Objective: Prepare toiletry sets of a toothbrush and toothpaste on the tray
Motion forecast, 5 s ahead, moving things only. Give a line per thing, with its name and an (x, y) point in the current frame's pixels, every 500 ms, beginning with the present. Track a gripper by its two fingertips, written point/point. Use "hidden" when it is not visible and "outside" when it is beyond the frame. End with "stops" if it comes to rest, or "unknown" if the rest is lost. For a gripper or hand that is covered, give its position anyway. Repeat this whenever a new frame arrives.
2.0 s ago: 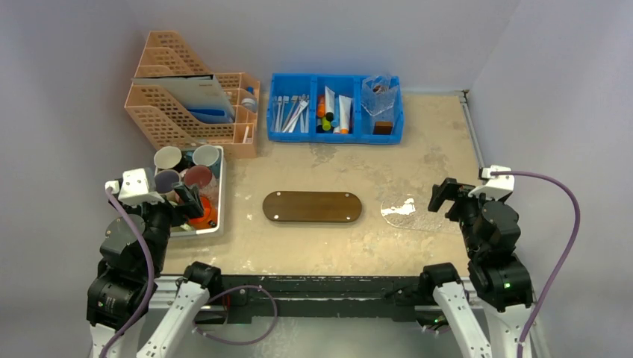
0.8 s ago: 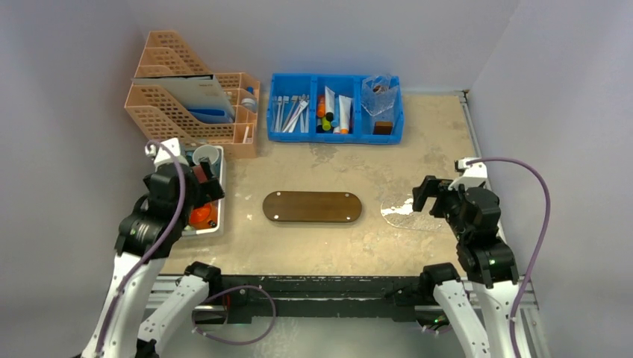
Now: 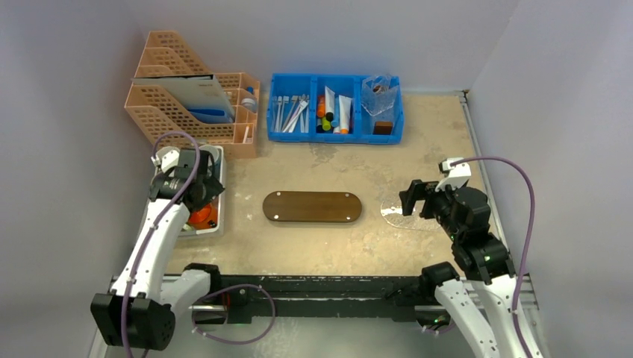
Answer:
orange mug with black handle: (203, 213) (203, 213) (203, 213) (200, 214) (198, 216) (196, 216) (191, 213) (189, 207) (199, 200) (218, 198) (243, 197)
robot's left gripper: (191, 211)/(214, 193) (199, 211)/(215, 198) (201, 211)/(212, 202) (207, 207)/(209, 206) (204, 205)/(205, 204) (201, 203)/(202, 202) (194, 199)/(195, 198) (194, 192)/(195, 191) (211, 189)/(212, 188) (235, 189)/(237, 189) (260, 191)/(261, 191)

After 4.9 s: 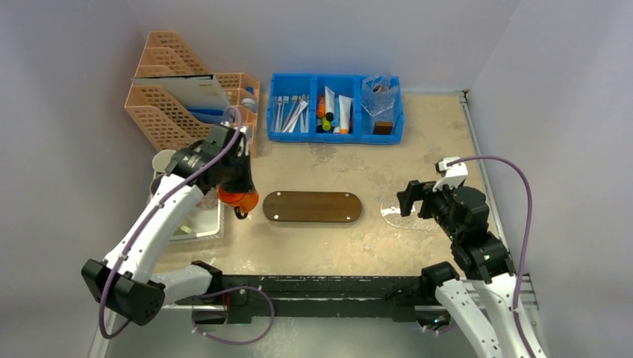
orange mug with black handle: (238, 197) (260, 199) (274, 200) stops
robot's left gripper: (253, 190)/(254, 189) (278, 194)/(280, 194) (287, 199)/(289, 199) (289, 198)/(290, 199) (289, 199)/(291, 199) (290, 199)/(291, 199) (290, 199)/(291, 200) (287, 200)/(291, 202) (279, 193)/(294, 198) (263, 175)/(289, 180) (232, 184)/(263, 188)
robot's right gripper: (398, 192)/(429, 188) (398, 193)/(429, 188) (398, 193)/(429, 188) (398, 193)/(428, 189) (398, 193)/(428, 189) (398, 193)/(429, 189) (398, 193)/(429, 189) (398, 193)/(429, 189) (398, 193)/(429, 189) (401, 188)/(433, 184) (397, 169)/(429, 165)

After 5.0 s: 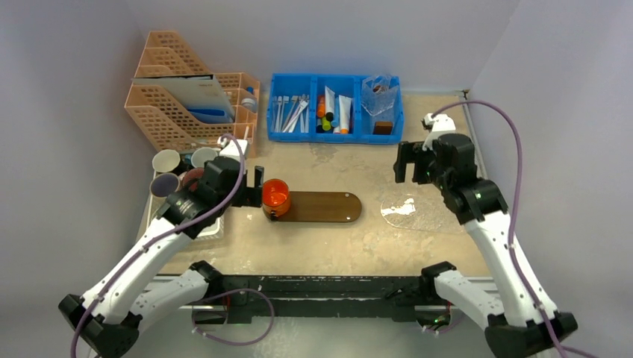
clear textured toothbrush holder: (379, 96) (379, 96) (379, 96) (379, 96) (379, 100) (380, 105) (383, 103) (372, 116) (356, 130) (348, 142) (343, 147)
robot's left gripper: (229, 186)/(260, 190) (221, 185)/(253, 190) (220, 183)/(252, 189) (219, 182)/(251, 188) (219, 182)/(251, 188) (219, 182)/(251, 188) (222, 181)/(254, 188) (231, 174)/(262, 176) (244, 173)/(274, 172) (275, 157)/(301, 156) (310, 148)/(328, 144)
robot's right gripper: (395, 166)/(427, 162) (370, 128)/(400, 124) (365, 99)/(389, 96) (362, 92)/(381, 87) (360, 99)/(374, 94) (369, 103)/(370, 102) (377, 97)/(377, 97) (372, 116)/(372, 116) (353, 144)/(353, 143) (349, 160)/(349, 159) (344, 166)/(345, 166)

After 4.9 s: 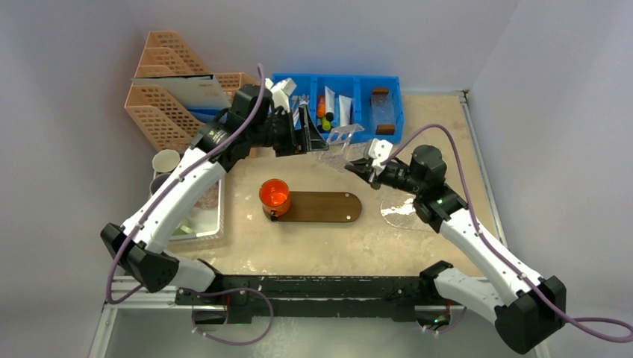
clear textured toothbrush holder: (343, 146) (344, 149) (345, 150) (344, 151) (343, 152) (336, 155) (331, 158) (329, 164) (325, 172) (324, 184) (327, 197)
robot's left gripper: (308, 149)/(328, 146) (319, 143)/(332, 141) (327, 149)/(338, 146) (338, 150)/(348, 146) (350, 156)/(354, 154) (347, 158)/(350, 157) (335, 160)/(337, 161) (324, 172)/(326, 174) (315, 183)/(315, 186) (314, 198)/(314, 201) (317, 208)/(316, 212)
robot's right gripper: (345, 164)/(345, 164) (343, 168)/(343, 168) (345, 168)/(345, 167) (345, 169)/(345, 168) (345, 169)/(345, 169) (344, 173)/(346, 168) (352, 181)/(361, 164) (369, 175)/(387, 159) (384, 166)/(403, 160) (374, 160)/(391, 151) (358, 168)/(372, 155)

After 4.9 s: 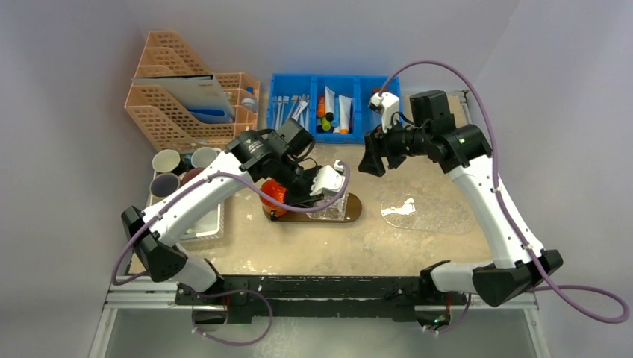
clear textured toothbrush holder: (326, 196) (329, 204) (329, 207) (329, 208) (333, 204) (338, 200) (337, 197) (335, 194) (328, 187) (324, 181) (323, 178)
robot's left gripper: (317, 208)/(316, 211) (321, 215)/(319, 218) (321, 219)/(320, 222) (322, 221)/(320, 224) (319, 208)/(316, 217) (304, 172)/(309, 190) (266, 150)/(293, 169) (254, 162)/(285, 173) (269, 174)/(296, 174) (285, 178)/(302, 175) (293, 172)/(305, 170)
robot's right gripper: (359, 167)/(374, 154) (347, 178)/(357, 165) (340, 195)/(346, 183) (340, 197)/(342, 192) (344, 189)/(345, 188) (346, 190)/(347, 189) (342, 190)/(343, 190) (334, 187)/(335, 187) (331, 182)/(331, 182) (329, 176)/(329, 176) (328, 175)/(328, 175)

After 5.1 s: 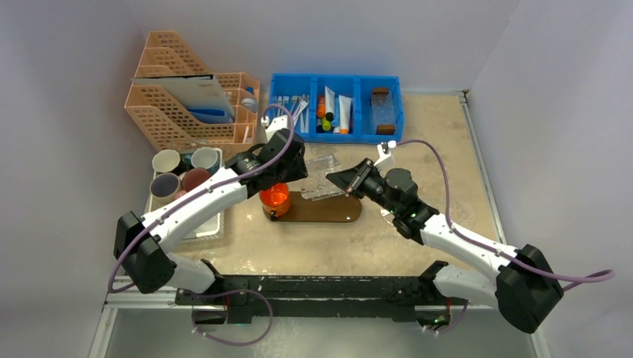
clear textured toothbrush holder: (322, 178) (322, 181) (321, 187) (317, 196) (315, 199) (313, 200) stops
robot's left gripper: (294, 171)/(305, 169) (303, 169)/(304, 169) (304, 174)/(306, 174) (302, 182)/(303, 182) (302, 184)/(304, 184) (299, 184)/(300, 184) stops
robot's right gripper: (328, 175)/(328, 175) (328, 178)/(328, 178) (330, 183)/(331, 184) (333, 195)/(342, 201) (347, 196)/(362, 202) (352, 197)/(371, 203) stops

